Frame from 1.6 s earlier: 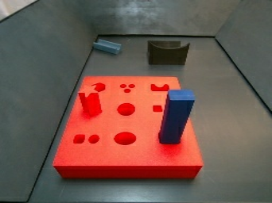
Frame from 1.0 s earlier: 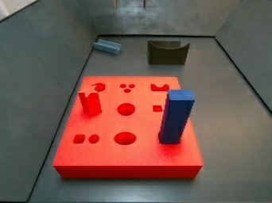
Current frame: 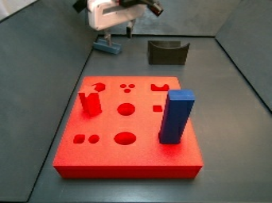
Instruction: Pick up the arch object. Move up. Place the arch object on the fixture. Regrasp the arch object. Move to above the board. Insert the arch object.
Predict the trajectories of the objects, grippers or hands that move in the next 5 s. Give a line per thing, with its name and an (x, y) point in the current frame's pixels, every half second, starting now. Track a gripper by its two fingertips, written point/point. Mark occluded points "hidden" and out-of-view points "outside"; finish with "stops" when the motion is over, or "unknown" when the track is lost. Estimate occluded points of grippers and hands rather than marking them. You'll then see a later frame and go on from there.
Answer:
light blue arch block: (107, 47) (107, 47) (108, 47) (111, 45) (111, 44) (111, 37) (111, 31) (110, 18) (109, 3) (116, 0) (128, 0)
gripper: (129, 38)/(112, 45) (126, 43)/(109, 50) (123, 44)/(107, 51) (118, 46)/(111, 49) (118, 45)/(111, 48) (118, 44)/(111, 47) (118, 32)/(111, 35) (118, 20)/(110, 23) (117, 5)/(109, 8) outside (134, 0)/(122, 2)

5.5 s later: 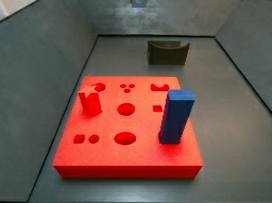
light blue arch block: (139, 2) (150, 2) (160, 2) (169, 4) (170, 10) (170, 23) (169, 37) (168, 48) stops
gripper: (147, 3)/(134, 3) (158, 4)/(145, 5) (169, 5)/(155, 6) (178, 5)/(165, 6) (179, 9)/(166, 9) (177, 31)/(164, 31) (176, 48)/(164, 47) (182, 48)/(157, 48) (187, 32)/(160, 32) (192, 12)/(162, 11) (196, 2)/outside

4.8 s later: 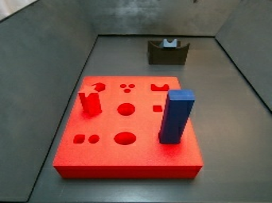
light blue arch block: (168, 48) (168, 48) (168, 48) (168, 48) (168, 48) (168, 48) (168, 48) (168, 48) (169, 45) (171, 38) hidden
gripper: (196, 2)/outside (195, 2)/outside (194, 2)/outside (192, 0)/outside outside outside (186, 8)/(157, 6) (181, 27)/(155, 27) (179, 43)/(155, 43) (174, 43)/(163, 43) (185, 18)/(173, 18)

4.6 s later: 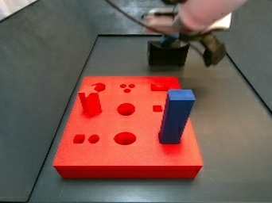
light blue arch block: (171, 36) hidden hidden hidden hidden hidden hidden hidden hidden (168, 33) (169, 57)
gripper: (177, 37)/(166, 37) (187, 12)/(175, 12) outside outside outside outside outside outside outside (182, 29)/(163, 29) (178, 55)/(161, 54)

